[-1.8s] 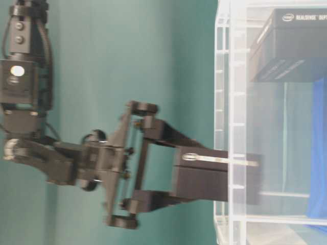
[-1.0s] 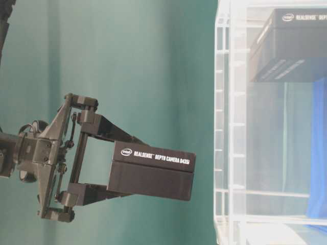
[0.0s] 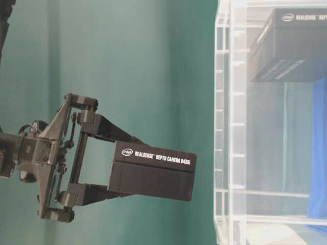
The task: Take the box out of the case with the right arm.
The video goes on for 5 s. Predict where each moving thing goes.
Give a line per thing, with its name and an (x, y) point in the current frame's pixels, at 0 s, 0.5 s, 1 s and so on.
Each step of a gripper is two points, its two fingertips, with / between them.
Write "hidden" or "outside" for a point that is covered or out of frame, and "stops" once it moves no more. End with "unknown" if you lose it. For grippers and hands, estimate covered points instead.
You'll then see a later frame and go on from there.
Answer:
black RealSense box: (152, 170) (153, 170) (153, 170) (145, 179) (131, 195) (114, 202) (109, 200) (113, 201) (163, 203) (238, 209) hidden
robot's right gripper: (132, 190)/(141, 147) (132, 190)/(140, 147) (132, 190)/(140, 147) (131, 191)/(139, 147) (117, 208)/(129, 152) (94, 221)/(113, 148) (93, 220)/(111, 145) (93, 220)/(112, 145) (104, 222)/(121, 144) (234, 244)/(240, 155) outside

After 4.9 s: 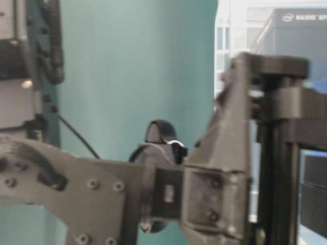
robot's right gripper: outside outside outside (292, 234)/(303, 119) (216, 216)/(224, 113) (192, 104)/(196, 12) outside outside outside outside outside

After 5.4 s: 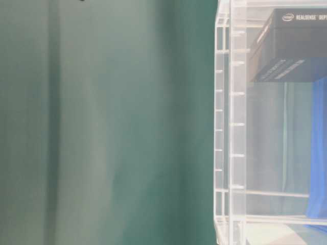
robot's right gripper: outside (188, 48)/outside (191, 78)/(198, 26) (191, 81)/(199, 29) (193, 83)/(201, 31) (193, 83)/(201, 31) (192, 83)/(200, 31) (220, 82)/(223, 29) (267, 87)/(269, 35) (271, 89)/(272, 37) (271, 75)/(270, 35)

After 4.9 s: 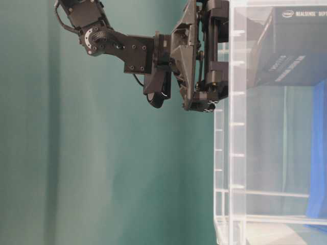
black RealSense box: (296, 47) (288, 44) (220, 38) (170, 41) (158, 42) (155, 41) (151, 41) (149, 36) (147, 27) (126, 6) (113, 2)
robot's right gripper: (271, 75)/(270, 35) (268, 73)/(266, 32) (196, 69)/(196, 30) (141, 71)/(142, 33) (120, 69)/(122, 31) (120, 69)/(122, 31) (120, 69)/(122, 31) (120, 68)/(121, 30) (113, 56)/(113, 12) (83, 16)/outside outside

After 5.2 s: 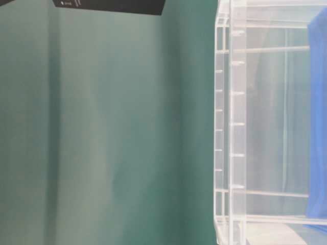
black RealSense box: (110, 1) (162, 1) (214, 1) (265, 1) hidden hidden hidden hidden hidden hidden hidden

